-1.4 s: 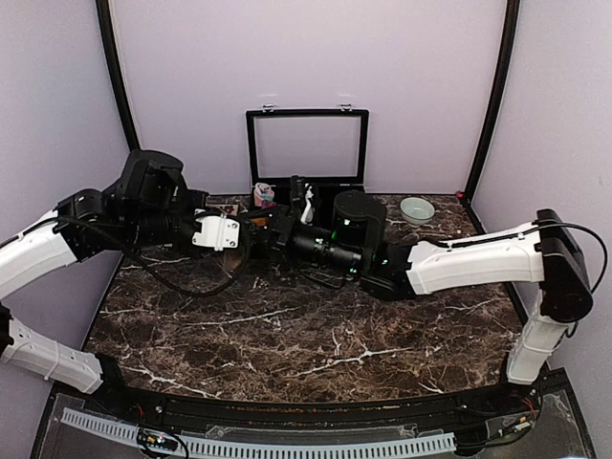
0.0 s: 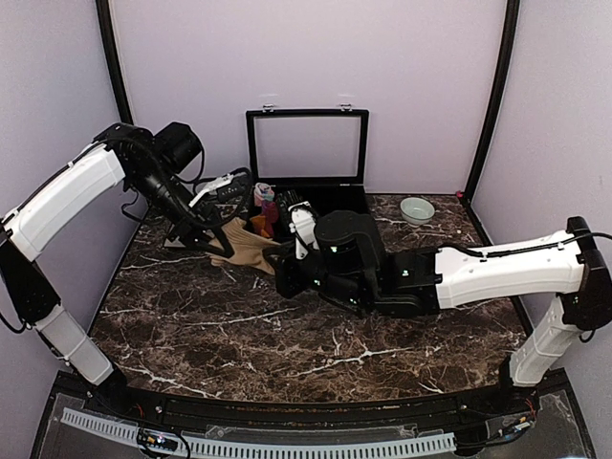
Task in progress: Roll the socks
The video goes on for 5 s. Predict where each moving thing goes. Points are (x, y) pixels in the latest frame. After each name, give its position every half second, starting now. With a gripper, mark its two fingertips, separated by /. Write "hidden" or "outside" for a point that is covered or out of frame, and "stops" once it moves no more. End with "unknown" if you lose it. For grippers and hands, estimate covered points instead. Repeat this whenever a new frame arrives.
tan sock: (244, 247) (237, 244) (248, 257) (253, 268) (254, 273) (253, 275) (256, 270) (251, 262) (233, 244) (224, 227) (230, 227)
robot's left gripper: (232, 250)/(231, 253) (226, 254)/(223, 258) (236, 270)/(232, 274) (239, 274)/(236, 278) (239, 276)/(236, 280) (240, 284)/(236, 286) (248, 269)/(224, 290) (244, 237)/(239, 262) (226, 227)/(229, 248) (222, 213)/(225, 235) (225, 227)/(225, 232)
robot's right gripper: (266, 252)/(266, 252) (258, 246)/(261, 244) (279, 248)/(298, 238) (281, 244)/(303, 222) (237, 259)/(259, 233) (235, 257)/(241, 245) (235, 254)/(236, 252) (232, 233)/(234, 231) (226, 224)/(229, 223) (221, 220)/(223, 219) (208, 226)/(238, 222)

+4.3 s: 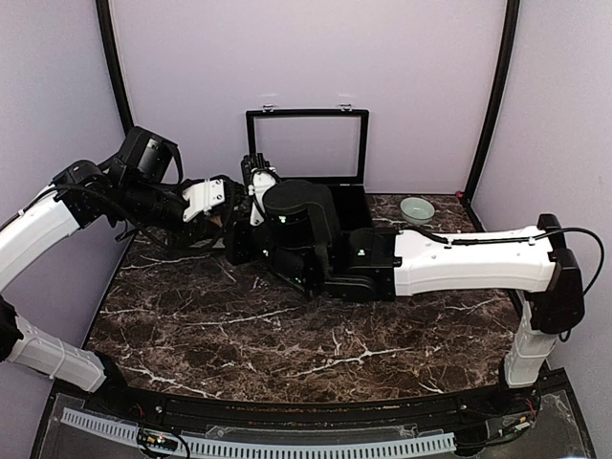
tan sock: (222, 228) (228, 227) (235, 230) (242, 245) (239, 251) (240, 255) (238, 261) (236, 262) (232, 254) (228, 240) (224, 226)
robot's left gripper: (222, 219)/(224, 232) (223, 223)/(224, 228) (239, 232)/(239, 237) (236, 260)/(233, 264) (234, 267)/(230, 271) (233, 271)/(229, 274) (233, 272)/(230, 275) (235, 277)/(231, 280) (248, 263)/(220, 293) (228, 200)/(229, 237) (227, 206)/(231, 249)
robot's right gripper: (222, 218)/(225, 217) (217, 217)/(226, 216) (232, 252)/(259, 241) (263, 241)/(264, 241) (246, 244)/(253, 239) (280, 210)/(303, 186) (227, 260)/(245, 230) (219, 252)/(227, 230) (221, 241)/(222, 239) (227, 222)/(230, 221) (214, 214)/(217, 213)

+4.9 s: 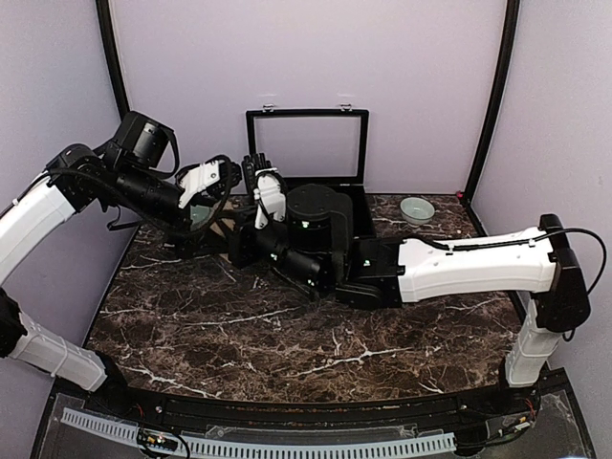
tan sock: (225, 228) (216, 211) (218, 206) (221, 209) (220, 216) (214, 225) (209, 233) (213, 237) (217, 239) (221, 237) (218, 233)
robot's left gripper: (227, 204)/(231, 249) (219, 197)/(224, 221) (219, 214)/(220, 220) (230, 218)/(230, 223) (229, 231)/(228, 236) (224, 243)/(222, 248) (220, 251)/(216, 255) (226, 253)/(222, 257) (228, 253)/(224, 256) (234, 236)/(222, 255) (225, 206)/(225, 234)
robot's right gripper: (217, 215)/(220, 214) (210, 199)/(213, 198) (204, 205)/(223, 204) (222, 239)/(240, 233) (243, 230)/(246, 229) (231, 231)/(232, 230) (216, 236)/(230, 227) (258, 230)/(277, 205) (209, 235)/(223, 212) (218, 224)/(219, 222) (219, 213)/(221, 212)

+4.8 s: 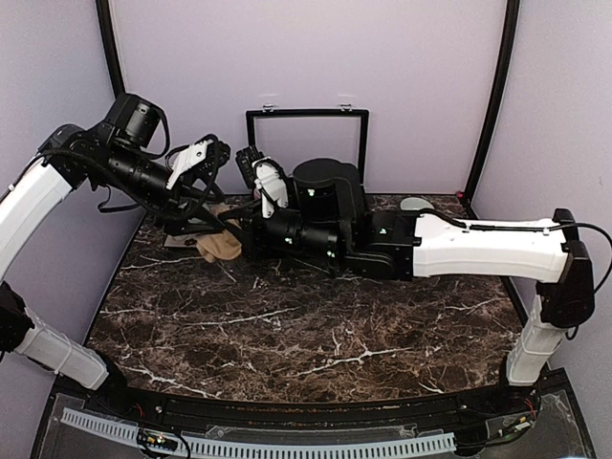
tan sock: (219, 235) (216, 229) (208, 226) (201, 231) (202, 215) (204, 205) (210, 208) (210, 216) (203, 220) (210, 219) (216, 218)
robot's left gripper: (224, 199)/(223, 228) (221, 205)/(224, 234) (219, 205)/(220, 251) (220, 217)/(216, 264) (215, 209)/(220, 234) (212, 198)/(216, 213) (215, 210)/(216, 216) (224, 249)/(220, 254) (215, 258)/(209, 261) (226, 243)/(201, 265) (219, 211)/(218, 238)
robot's right gripper: (221, 218)/(222, 217) (215, 213)/(217, 212) (212, 212)/(214, 212) (210, 210)/(212, 209) (207, 205)/(209, 204) (212, 196)/(213, 196) (198, 201)/(222, 201) (199, 222)/(211, 209) (190, 223)/(201, 199) (186, 217)/(188, 214) (209, 211)/(212, 209)

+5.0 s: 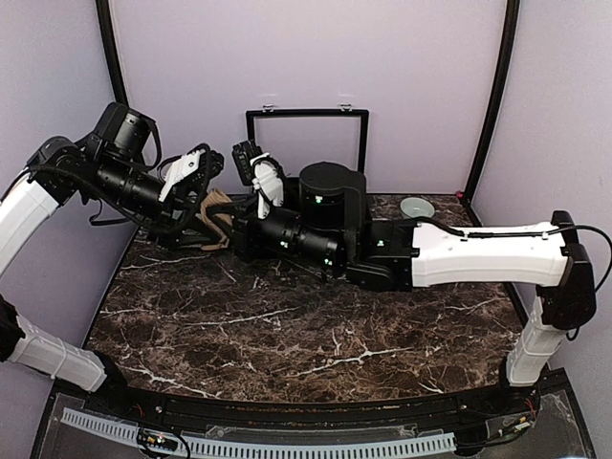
tan sock: (216, 218) (210, 217) (201, 212) (197, 206) (188, 215) (191, 217) (254, 194) (278, 194) (294, 195) (294, 194) (293, 200)
robot's left gripper: (219, 211)/(218, 238) (217, 212)/(219, 239) (216, 222)/(217, 237) (214, 233)/(213, 239) (210, 253)/(206, 258) (219, 241)/(201, 268) (191, 210)/(195, 243) (176, 239)/(186, 256) (177, 242)/(186, 260) (179, 247)/(186, 263) (183, 239)/(190, 252)
robot's right gripper: (209, 211)/(212, 209) (203, 213)/(207, 211) (192, 207)/(196, 206) (188, 211)/(206, 203) (186, 225)/(195, 213) (193, 216)/(195, 214) (255, 194)/(257, 193) (289, 191)/(291, 190) (298, 189)/(300, 188) (296, 185)/(297, 184) (294, 200)/(295, 199)

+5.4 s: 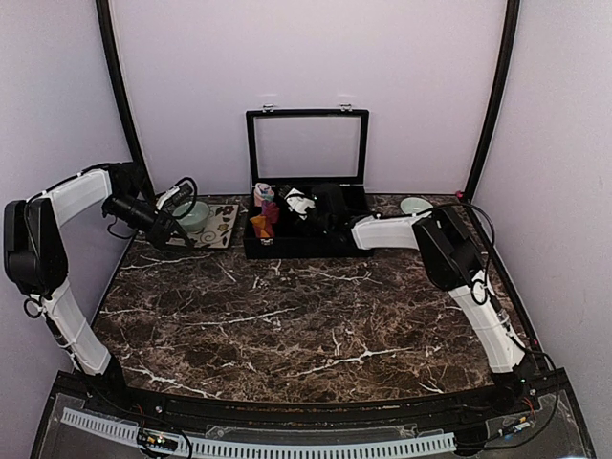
tan sock: (295, 209) (301, 217) (300, 227) (309, 230) (318, 233) (324, 237) (320, 245) (305, 220) (299, 209) (295, 212) hidden
black box with glass lid: (308, 189) (311, 195) (312, 195) (312, 195) (312, 196) (314, 199) (315, 205) stops
robot's left gripper: (185, 236)/(192, 247) (186, 235)/(192, 246) (185, 232)/(191, 244) (184, 229)/(190, 241) (186, 226)/(190, 238) stops
robot's right gripper: (299, 210)/(300, 209) (304, 220)/(306, 219) (302, 236)/(303, 234) (301, 240)/(303, 239) (326, 237)/(328, 236) (328, 242)/(329, 241) (323, 255)/(325, 255) (300, 196)/(301, 195) (304, 214)/(306, 213) (300, 215)/(301, 214) (293, 221)/(307, 213)

